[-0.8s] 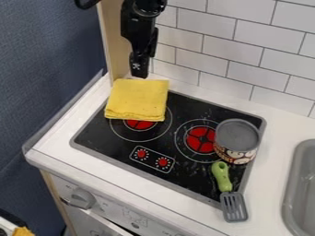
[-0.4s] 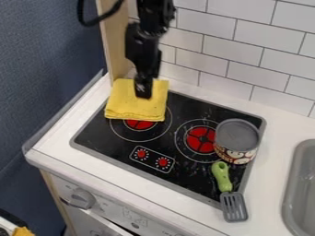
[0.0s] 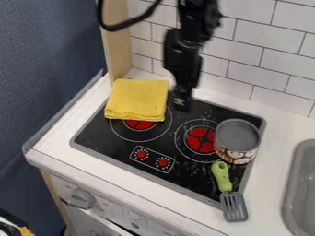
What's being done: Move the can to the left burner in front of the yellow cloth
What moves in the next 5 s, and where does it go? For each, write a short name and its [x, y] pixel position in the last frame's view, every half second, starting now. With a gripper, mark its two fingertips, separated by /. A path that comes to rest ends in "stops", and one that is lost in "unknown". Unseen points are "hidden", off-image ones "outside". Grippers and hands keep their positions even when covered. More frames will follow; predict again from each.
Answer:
patterned can with gray lid: [237, 141] [237, 141] [237, 141] [237, 141] [228, 135] [208, 132] [183, 131] [158, 130] [135, 130] [114, 128] [102, 128]
black robot gripper: [180, 109]/[183, 106] [246, 143]/[248, 140] [265, 165]/[267, 161] [269, 172]/[271, 169] [254, 159]/[256, 155] [232, 151]/[234, 147] [207, 150]/[209, 146] [182, 148]/[184, 144] [160, 146]/[162, 142] [140, 141]/[143, 138] [129, 139]/[131, 135]

